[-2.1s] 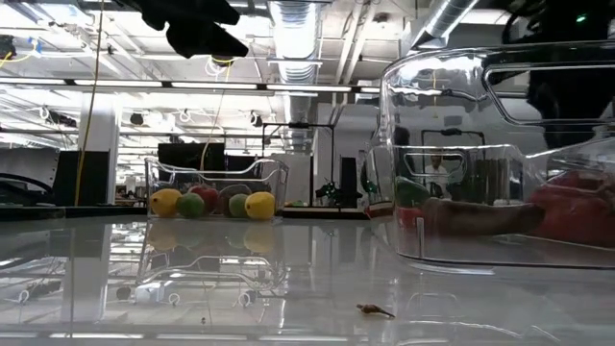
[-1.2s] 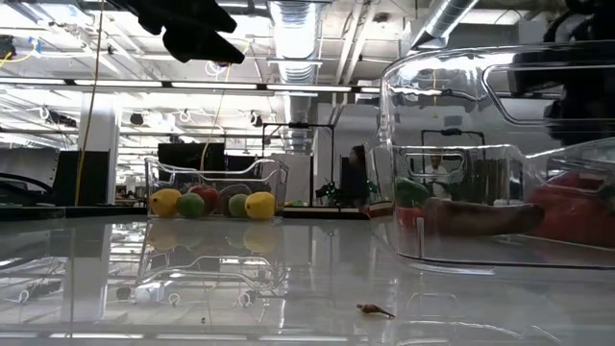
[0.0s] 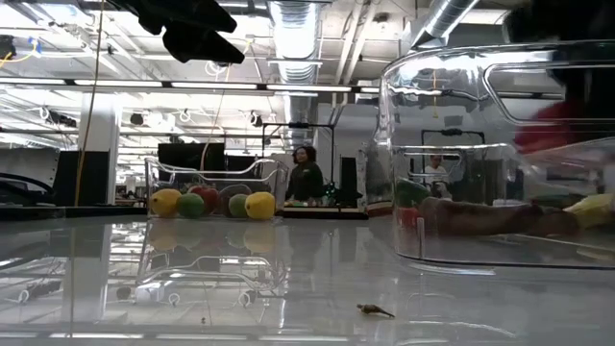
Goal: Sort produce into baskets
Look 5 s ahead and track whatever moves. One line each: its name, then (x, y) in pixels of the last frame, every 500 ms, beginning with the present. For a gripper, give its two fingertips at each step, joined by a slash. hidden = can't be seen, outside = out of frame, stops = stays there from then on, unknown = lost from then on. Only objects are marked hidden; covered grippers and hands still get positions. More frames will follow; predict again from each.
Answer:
clear plastic basket: (509, 159) (506, 158) (506, 158) (506, 158) (506, 158) (479, 145) (444, 128) (408, 149) (375, 177) stops
red bell pepper: (557, 130) (517, 97) (483, 150) (462, 186) (465, 186) (444, 158) (418, 123) (400, 153) (383, 196) (359, 200) (358, 200)
brown sweet potato: (480, 217) (474, 216) (476, 216) (485, 216) hidden hidden (466, 185) (441, 199) (411, 215) stops
long dark red pepper: (557, 222) (557, 222) (557, 222) (557, 222) (557, 222) (563, 222) (570, 222) stops
robot's left gripper: (242, 58)/(235, 30) (242, 58)/(235, 30) (242, 59)/(235, 30) (240, 62)/(233, 34) (241, 61)/(233, 34) (240, 61)/(233, 35) (240, 62)/(232, 36) (240, 63)/(233, 36) (233, 74)/(222, 46) (253, 114)/(244, 105) (268, 138)/(249, 112)
robot's right gripper: (589, 139)/(573, 137) (540, 77)/(522, 93) (521, 83)/(502, 98) (570, 162)/(545, 155) (546, 208)/(527, 203) (555, 219)/(539, 214) (565, 238)/(548, 230) (540, 215)/(528, 207) (535, 196)/(527, 190) (551, 216)/(538, 205) (559, 227)/(548, 218)

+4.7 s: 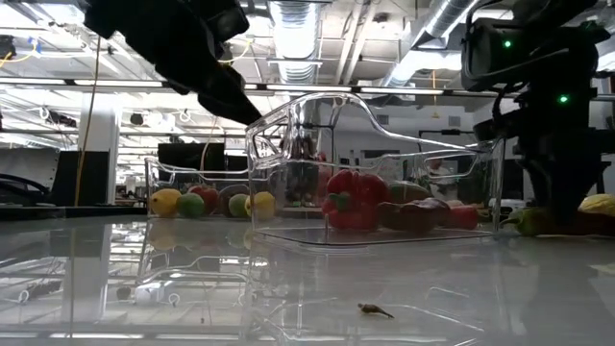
clear plastic basket: (375, 177) (375, 173) (368, 167) (368, 167) (368, 167) (368, 167) (384, 163) (425, 164) (465, 165) (498, 165) (498, 165)
red bell pepper: (356, 200) (360, 200) (355, 199) (355, 199) (355, 199) (335, 199) (356, 199) (382, 199) (408, 200) (430, 200) (430, 200)
brown sweet potato: (411, 215) (419, 215) (416, 217) (416, 217) (416, 217) (402, 215) (413, 216) (435, 217) (456, 218) (473, 218) (473, 218)
long dark red pepper: (567, 222) (571, 222) (575, 213) (524, 137) (459, 67) (430, 193) (437, 212) hidden hidden hidden hidden
robot's left gripper: (263, 127)/(248, 110) (268, 135)/(244, 104) (271, 41)/outside (261, 49)/(236, 21) (234, 114)/(204, 95) (232, 145)/(204, 126) (266, 193)/(232, 177) (353, 158)/(332, 131) (311, 37)/outside (279, 90)/(254, 64) (266, 106)/(251, 99)
robot's right gripper: (559, 226)/(545, 215) (561, 226)/(552, 220) (567, 215)/(557, 212) (522, 132)/(519, 130) (448, 55)/(444, 64) (422, 84)/(416, 95) (553, 105)/(535, 109) (573, 148)/(558, 139) (525, 134)/(523, 127) (427, 142)/(432, 143) (401, 174)/(401, 175)

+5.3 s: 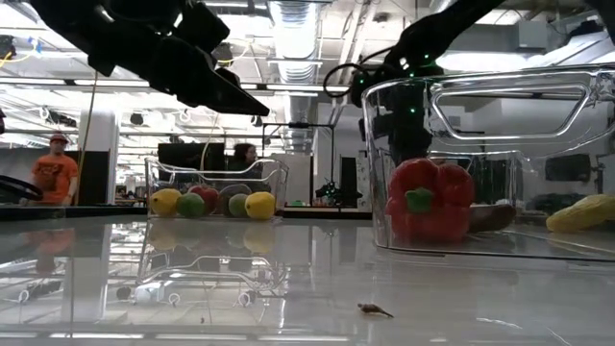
red bell pepper: (430, 200) (430, 200) (430, 200) (431, 198) (442, 194) (452, 199) stops
green bell pepper: hidden hidden hidden (426, 105) (492, 186) (493, 192) stops
robot's left gripper: (268, 113)/(255, 107) (268, 110)/(255, 104) (253, 80)/(242, 63) (251, 84)/(243, 57) (251, 78)/(241, 44) (246, 89)/(239, 57) (242, 99)/(236, 71) (241, 101)/(235, 74) stops
robot's right gripper: (401, 196)/(398, 195) (395, 190)/(393, 190) (383, 146)/(380, 149) (425, 59)/(418, 82) (442, 80)/(445, 86) (427, 135)/(446, 133) (444, 200)/(461, 198) (455, 213)/(473, 210) (466, 189)/(488, 190) (458, 215)/(481, 215) (463, 228)/(477, 226)

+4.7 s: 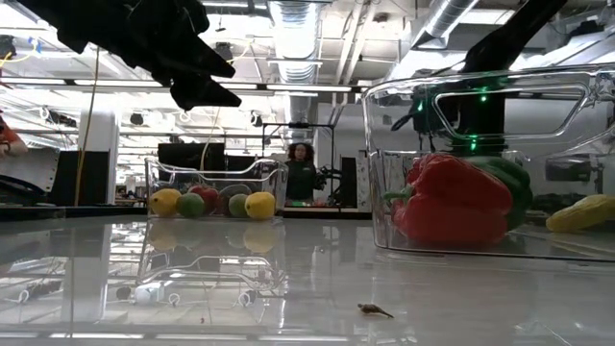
clear plastic basket: (498, 165) (497, 165) (497, 164) (497, 164) (497, 164) (495, 162) (489, 153) (485, 149) stops
green bell pepper: (493, 192) (494, 192) (494, 192) (494, 192) (494, 192) (496, 192) (504, 191) stops
beige ginger root: hidden hidden (446, 125) (459, 106) (406, 182) (401, 183) (380, 190) stops
robot's left gripper: (240, 103)/(235, 76) (240, 103)/(235, 76) (239, 105)/(233, 79) (241, 101)/(236, 73) (242, 99)/(237, 70) (243, 98)/(237, 72) (246, 92)/(235, 74) (245, 93)/(236, 75) (245, 95)/(235, 78) (245, 94)/(236, 78) (253, 59)/(243, 34)
robot's right gripper: (466, 228)/(486, 226) (450, 210)/(461, 209) (436, 134)/(443, 140) (453, 98)/(455, 114) (436, 122)/(446, 130) (444, 182)/(448, 187) (409, 181)/(405, 190) (423, 190)/(422, 195) (447, 224)/(444, 226) (449, 230)/(447, 229) (438, 141)/(437, 145)

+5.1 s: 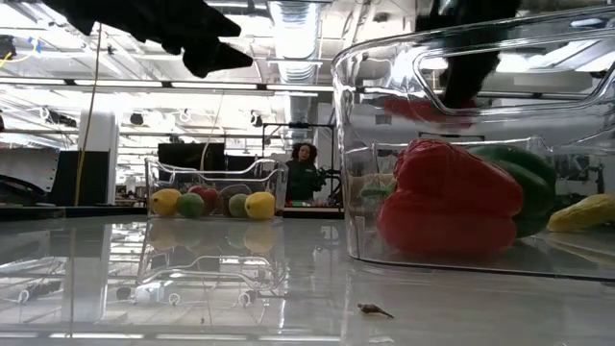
green bell pepper: (507, 190) (520, 196) stops
orange carrot: hidden hidden hidden hidden hidden hidden hidden (463, 141) (508, 161) (527, 169) (527, 168)
robot's left gripper: (252, 62)/(241, 35) (255, 64)/(250, 31) (244, 80)/(236, 47) (242, 86)/(235, 56) (238, 93)/(231, 66) (238, 93)/(232, 66) (239, 92)/(234, 65) (238, 94)/(233, 67) stops
robot's right gripper: (442, 117)/(440, 125) (510, 108)/(501, 123) outside outside outside outside (527, 43)/(515, 56) (500, 69)/(484, 89) outside outside outside

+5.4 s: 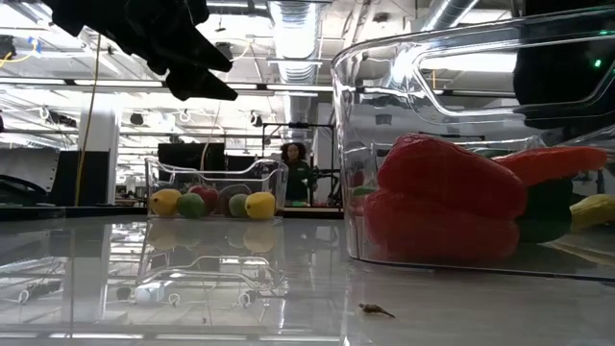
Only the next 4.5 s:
green bell pepper: (522, 196) (522, 196) (522, 196) (522, 196) (522, 196) (525, 196) (527, 196) (528, 196) (530, 196) (535, 196)
dark purple eggplant: hidden hidden (506, 88) (513, 101) (475, 77) (469, 152) (408, 163) hidden hidden hidden
robot's left gripper: (236, 97)/(231, 71) (236, 97)/(232, 69) (239, 92)/(235, 63) (238, 93)/(232, 63) (238, 92)/(232, 61) (238, 92)/(231, 61) (238, 92)/(232, 61) (235, 97)/(227, 69) (229, 106)/(220, 80) (223, 113)/(212, 91)
robot's right gripper: outside outside (531, 49)/(512, 80) (519, 95)/(512, 105) (480, 53)/(467, 84) (507, 75)/(489, 101) (560, 139)/(543, 135) (567, 178)/(558, 170) (586, 204)/(569, 192) (593, 219)/(577, 208)

